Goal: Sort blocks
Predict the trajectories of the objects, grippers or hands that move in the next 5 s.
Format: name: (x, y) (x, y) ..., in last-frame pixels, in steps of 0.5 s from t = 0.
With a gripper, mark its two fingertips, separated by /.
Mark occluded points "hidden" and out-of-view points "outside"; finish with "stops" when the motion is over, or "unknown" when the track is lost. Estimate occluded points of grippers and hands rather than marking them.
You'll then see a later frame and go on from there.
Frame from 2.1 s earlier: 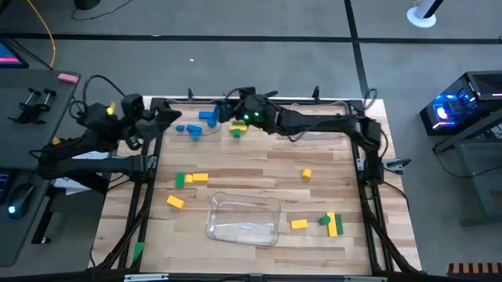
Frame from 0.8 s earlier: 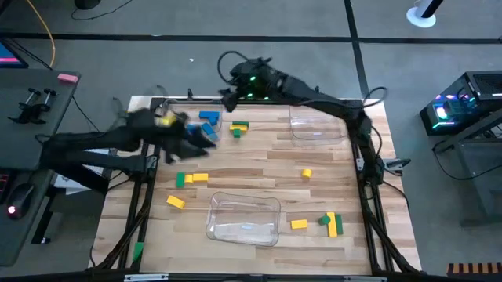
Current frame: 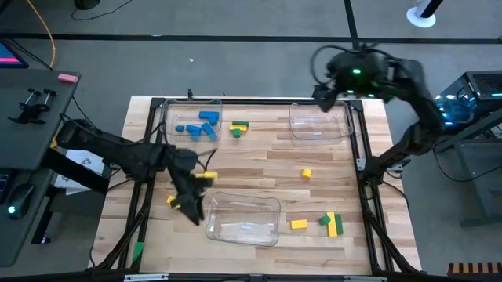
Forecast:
robot's left gripper: (203, 220)/(199, 225) (159, 241)/(164, 249) (131, 245)/(136, 256) (145, 248)/(146, 249) (147, 250)/(147, 250) (133, 247)/(133, 247) (140, 243)/(140, 243) (126, 250)/(126, 250) (134, 257)/(134, 257) (145, 249)/(145, 249) (128, 249)/(128, 249)
robot's right gripper: (315, 87)/(325, 77) (342, 78)/(354, 70) (336, 80)/(348, 70) stops

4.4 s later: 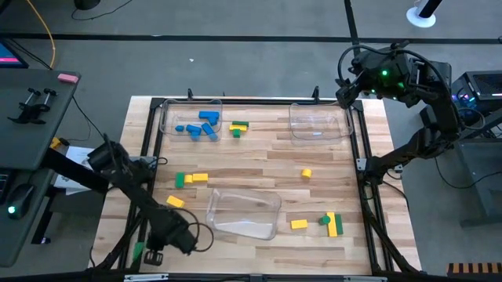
clear plastic container: (244, 213) (244, 213) (245, 212) (277, 193) (290, 186) stops
green rectangular block: (138, 251) (140, 251) (142, 251) (163, 238) hidden hidden hidden hidden (210, 188) (231, 157) (242, 132)
yellow rectangular block: (299, 224) (299, 224) (299, 224) (312, 228) (318, 229) stops
robot's left gripper: (148, 248)/(148, 248) (129, 247)/(129, 247) (135, 251)/(135, 251) (179, 219)/(179, 219) (188, 235)/(188, 235) (157, 227)/(166, 231) (160, 232)/(174, 234) (165, 232)/(176, 234) (202, 205)/(205, 206) (238, 134)/(240, 136) (247, 127)/(247, 129)
robot's right gripper: (335, 81)/(347, 71) (334, 82)/(346, 72) (334, 82)/(346, 73) (334, 82)/(346, 73) (334, 82)/(345, 73) (334, 83)/(345, 73) (334, 83)/(345, 73) (334, 83)/(345, 73) (332, 85)/(343, 76) (314, 137)/(323, 130) (301, 159)/(302, 159)

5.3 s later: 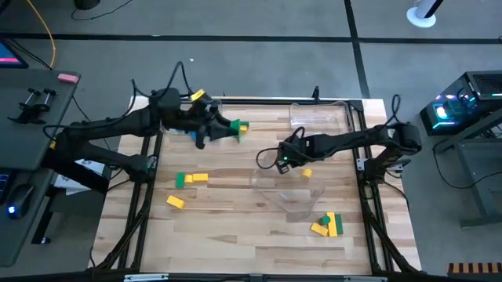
clear plastic container: (287, 189) (275, 198) (270, 201) stops
green rectangular block: (235, 130) (228, 161) (226, 168) (239, 178) (256, 205) stops
small yellow cube: (188, 179) (188, 179) (188, 179) (188, 179) (188, 179) (188, 179) (188, 179) hidden hidden (203, 181) (203, 181)
yellow rectangular block: (201, 178) (201, 178) (201, 178) (201, 178) (201, 178) (201, 178) (201, 178) (201, 178) (205, 177) (213, 175) (216, 175)
robot's left gripper: (239, 127)/(238, 130) (233, 158)/(230, 161) (231, 165)/(228, 169) (254, 179)/(253, 184) (257, 194)/(255, 204) (201, 170)/(205, 181) (177, 174)/(187, 175) (175, 175)/(183, 176) (175, 180)/(184, 181) (184, 178)/(188, 179) (221, 144)/(223, 145)
robot's right gripper: (290, 160)/(290, 160) (259, 167)/(259, 167) (246, 166)/(246, 166) (312, 115)/(312, 115) (330, 111)/(330, 111) (318, 117)/(319, 117) (313, 120)/(313, 120) (313, 120)/(313, 120) (313, 120)/(313, 120) (313, 120)/(313, 120) (310, 125)/(310, 125)

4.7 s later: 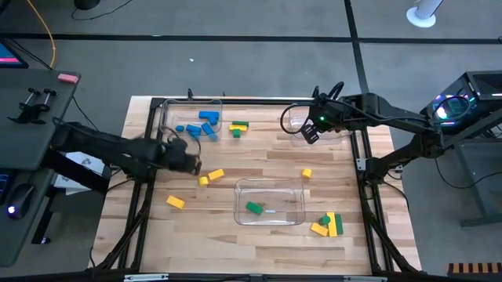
thin green block: (241, 124) hidden hidden hidden (241, 124) hidden hidden hidden (257, 203) (261, 204) (265, 199)
robot's left gripper: (187, 163)/(190, 164) (243, 165)/(244, 167) (258, 188)/(257, 199) (240, 114)/(245, 122) (242, 108)/(247, 116) (237, 119)/(240, 127) (235, 124)/(236, 125) (244, 116)/(244, 117) (253, 187)/(253, 187) (262, 195)/(261, 201) (250, 158)/(250, 171)
robot's right gripper: (312, 121)/(313, 121) (310, 128)/(310, 128) (310, 129)/(310, 129) (309, 125)/(309, 125) (302, 123)/(302, 123) (302, 123)/(302, 123) (302, 123)/(302, 123) (302, 124)/(302, 124) (309, 129)/(309, 129) (308, 142)/(308, 142) (322, 196)/(330, 189)

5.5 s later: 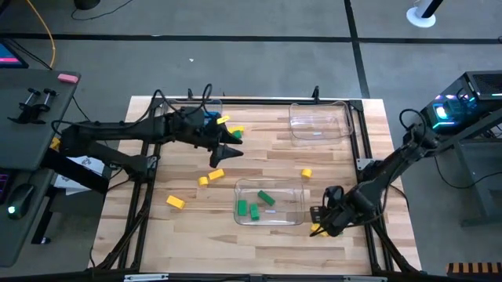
green cylinder block: hidden hidden hidden hidden hidden (285, 200) (286, 212) (288, 218) stops
robot's left gripper: (242, 143)/(243, 153) (242, 146)/(243, 156) (242, 146)/(243, 156) (241, 148)/(240, 158) (231, 124)/(229, 136) (235, 132)/(233, 143) stops
robot's right gripper: (323, 218)/(333, 218) (321, 219)/(332, 218) (322, 221)/(332, 220) (325, 220)/(332, 219) (296, 197)/(302, 194) (284, 200)/(292, 193) (322, 220)/(332, 214) (342, 230)/(344, 230) (338, 220)/(338, 220) (335, 220)/(335, 220) (333, 217)/(333, 217)

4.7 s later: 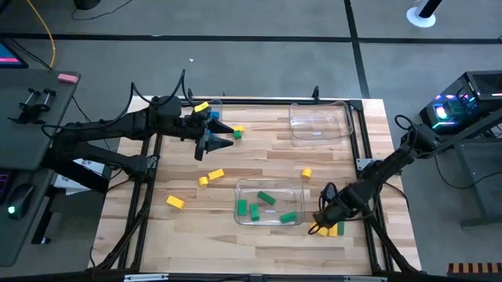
long green block: (340, 225) (340, 225) (340, 225) hidden hidden hidden hidden hidden (279, 197) stops
robot's left gripper: (234, 131)/(233, 142) (234, 131)/(233, 142) (233, 133)/(233, 144) (233, 133)/(233, 144) (233, 134)/(232, 145) (232, 135)/(232, 145) (234, 133)/(233, 144) (233, 128)/(229, 140) (233, 129)/(230, 141) (226, 114)/(233, 123) (236, 124)/(241, 132)
robot's right gripper: (332, 218)/(332, 218) (337, 218)/(337, 218) (334, 222)/(334, 222) (330, 216)/(330, 216) (338, 227)/(345, 226) (333, 229)/(347, 227) (338, 226)/(343, 225) (308, 196)/(312, 195) (277, 199)/(287, 193) (283, 162)/(296, 153) (284, 161)/(297, 153)

